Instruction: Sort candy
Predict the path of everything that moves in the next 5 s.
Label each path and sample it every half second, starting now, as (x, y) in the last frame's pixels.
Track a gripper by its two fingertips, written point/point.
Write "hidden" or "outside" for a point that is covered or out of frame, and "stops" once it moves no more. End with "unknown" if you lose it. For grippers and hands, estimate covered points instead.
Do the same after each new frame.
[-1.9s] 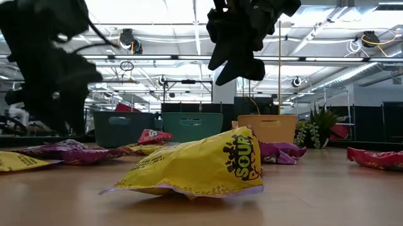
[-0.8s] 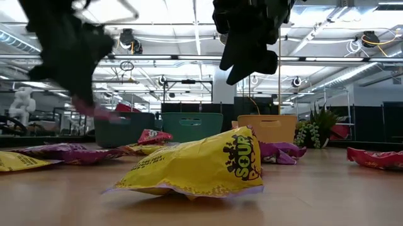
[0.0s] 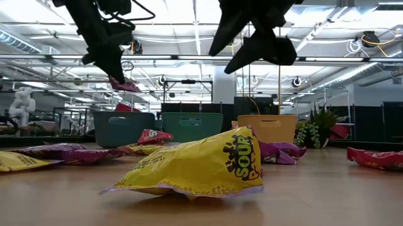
red Skittles bag: (154, 137) (154, 137) (154, 137) (154, 137) (153, 138) (159, 108) (166, 71) (211, 45) (256, 67) (265, 94) (269, 110)
robot's left gripper: (122, 81)/(122, 81) (121, 83)/(123, 83) (120, 84)/(122, 83) (112, 87)/(114, 87) (107, 89)/(109, 89) (98, 91)/(99, 91) (97, 91)/(98, 91) (97, 91)/(98, 91) (106, 89)/(108, 89) (122, 72)/(123, 70) (115, 35)/(114, 31)
robot's right gripper: (211, 56)/(225, 72) (208, 30)/(225, 50) (210, 28)/(226, 48) (177, 88)/(192, 95) (143, 123)/(158, 125) (153, 143)/(164, 143) (150, 101)/(151, 101) (215, 35)/(215, 35) (257, 63)/(257, 63) (264, 87)/(264, 87) (263, 88)/(270, 89)

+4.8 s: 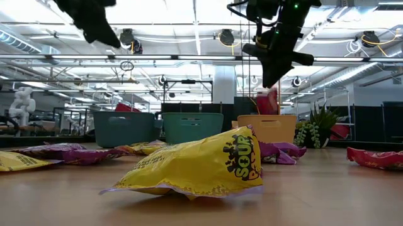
red Skittles bag: (268, 104) (270, 119) (271, 126) stops
purple candy bag: (279, 151) (279, 151) (279, 151) (279, 151) (278, 151) (276, 150) (274, 149) (267, 109) (192, 41) (140, 74) hidden
robot's left gripper: (119, 47)/(119, 44) (111, 22)/(109, 17) (86, 13)/(79, 6) (94, 5)/outside stops
robot's right gripper: (264, 88)/(267, 88) (266, 83)/(278, 85) (274, 58)/(286, 64) (277, 52)/(287, 60) (281, 59)/(288, 66) (275, 117)/(277, 120) (276, 166)/(278, 163) (280, 122)/(280, 122) (191, 46)/(191, 46) (138, 77)/(139, 78) (128, 86)/(136, 89)

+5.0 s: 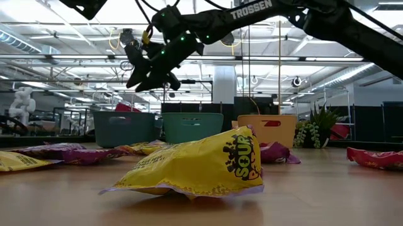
yellow candy bag with red edge: (144, 149) (144, 149) (144, 149) (144, 149) (148, 150) (158, 142) (170, 100) (189, 82) hidden hidden hidden
robot's left gripper: (95, 5)/outside (95, 5)/outside (95, 5)/outside (94, 5)/outside (93, 7)/(84, 0) (92, 11)/(83, 4) (92, 10)/(83, 4) (91, 13)/(82, 6) (90, 13)/(81, 7) (92, 13)/(83, 8) (105, 17)/(97, 17)
robot's right gripper: (128, 86)/(136, 89) (158, 85)/(169, 90) (157, 73)/(167, 79) (127, 80)/(139, 90) (128, 151)/(143, 150) (151, 159)/(152, 158) (149, 84)/(149, 84) (189, 81)/(189, 81) (198, 91)/(199, 91) (202, 85)/(207, 87) outside/(229, 6)

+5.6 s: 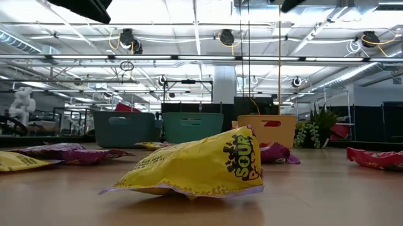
purple candy bag: (49, 152) (49, 152) (49, 152) (49, 152) (49, 152) (59, 153) (68, 154) (68, 121) (72, 84) (111, 70) (140, 85)
purple candy bag: (91, 156) (91, 156) (91, 156) (91, 156) (91, 156) (95, 155) (100, 153) (102, 154) stops
yellow candy bag with lilac edge: (19, 161) (19, 161) (19, 161) (19, 161) (19, 161) (18, 162) (18, 163) (13, 162) (10, 162) stops
robot's left gripper: (110, 22)/(103, 19) (108, 23)/(104, 16) (113, 16)/(109, 9) (114, 45)/(111, 34) (100, 44)/(99, 28) (56, 98)/(50, 91) (73, 159)/(66, 170) (75, 164)/(75, 165) (77, 82)/(76, 82) (116, 64)/(117, 64) (148, 79)/(148, 79)
robot's right gripper: (272, 2)/(283, 11) (299, 63)/(306, 81) (294, 44)/(300, 68) (295, 50)/(304, 73) (307, 61)/(308, 80) (311, 69)/(310, 87) (308, 59)/(306, 79) (333, 50)/(325, 72) (346, 45)/(334, 68) (311, 44)/(307, 64) (285, 49)/(286, 67)

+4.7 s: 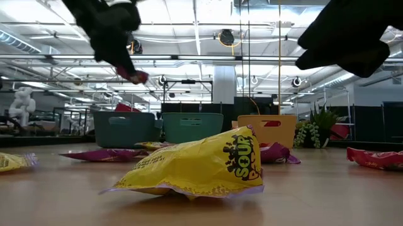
purple candy bag: (132, 75) (145, 92) hidden hidden hidden hidden hidden hidden hidden hidden hidden
robot's left gripper: (134, 75)/(134, 75) (147, 90)/(148, 90) (147, 95)/(148, 94) (146, 96)/(147, 95) (147, 84)/(148, 81) (141, 55)/(141, 51) (139, 45)/(139, 40) (145, 56)/(146, 44) (150, 49)/(151, 35) (132, 83)/(129, 73) (137, 105)/(129, 100)
robot's right gripper: (299, 47)/(297, 65) (285, 50)/(286, 67) (285, 50)/(286, 68) (284, 49)/(286, 67) (284, 49)/(286, 66) (286, 48)/(287, 66) (288, 44)/(289, 64) (292, 40)/(291, 61) (292, 41)/(290, 61) (290, 35)/(289, 57) (289, 31)/(288, 54)

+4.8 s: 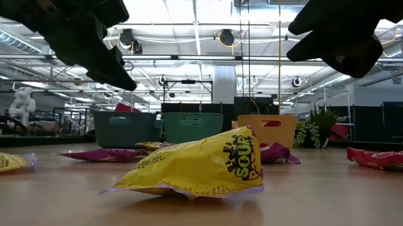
purple candy bag: (105, 155) (105, 155) (112, 155) (107, 153) (112, 95) (120, 85) (124, 101) hidden hidden hidden hidden
robot's left gripper: (135, 89)/(127, 82) (136, 133)/(129, 131) (127, 174)/(121, 178) (126, 163)/(126, 163) (130, 97)/(130, 97) (130, 84)/(130, 84) (133, 94)/(133, 94) (132, 94)/(134, 93) (140, 88)/(141, 86) (146, 77)/(146, 73) (133, 59)/(132, 54)
robot's right gripper: (290, 34)/(289, 57) (288, 28)/(287, 52) (287, 24)/(286, 49) (287, 25)/(286, 49) (287, 25)/(285, 49) (277, 28)/(277, 49) (258, 39)/(262, 56) (256, 41)/(260, 58) (255, 39)/(259, 56) stops

